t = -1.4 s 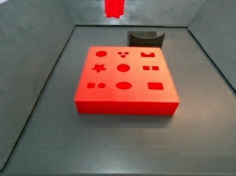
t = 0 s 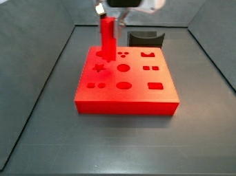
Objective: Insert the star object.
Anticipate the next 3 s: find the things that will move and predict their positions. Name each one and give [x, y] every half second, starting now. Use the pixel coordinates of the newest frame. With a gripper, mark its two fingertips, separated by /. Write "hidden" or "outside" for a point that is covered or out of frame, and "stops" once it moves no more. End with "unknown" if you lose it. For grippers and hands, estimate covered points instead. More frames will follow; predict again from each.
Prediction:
red star peg: [108, 39] [101, 47] [96, 49] [99, 50] [99, 52] [98, 55] [96, 58]
gripper: [101, 33]/[116, 37] [94, 40]/[108, 45] [88, 43]/[102, 47] [91, 44]/[105, 49] [92, 46]/[106, 51] [90, 49]/[104, 54] [88, 52]/[103, 57]

